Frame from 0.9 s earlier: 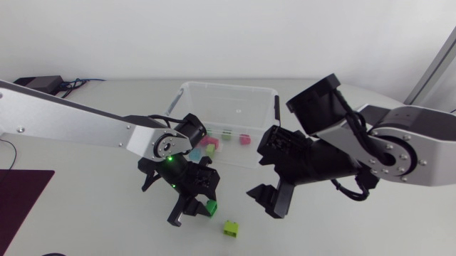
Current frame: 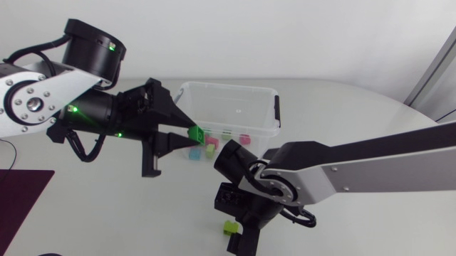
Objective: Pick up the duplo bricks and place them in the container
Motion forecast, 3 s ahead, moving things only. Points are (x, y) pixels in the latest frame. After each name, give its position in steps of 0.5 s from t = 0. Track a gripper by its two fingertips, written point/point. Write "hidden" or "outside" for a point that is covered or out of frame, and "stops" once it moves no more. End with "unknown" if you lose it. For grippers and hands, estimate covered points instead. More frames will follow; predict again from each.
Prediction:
green duplo brick: (196, 134) (205, 136) (214, 138) stops
lime duplo brick: (231, 228) (241, 188) (251, 148) (246, 127) (229, 140) stops
robot's left gripper: (198, 133)/(199, 147) (207, 95)/(212, 106) (205, 74)/(221, 95) (178, 131)/(182, 166) (200, 226)/(194, 246) outside outside
robot's right gripper: (235, 251)/(244, 219) (230, 240)/(234, 226) (246, 211)/(249, 203) (243, 99)/(249, 95) (255, 89)/(281, 73) (285, 139)/(311, 123) (297, 154)/(321, 137)

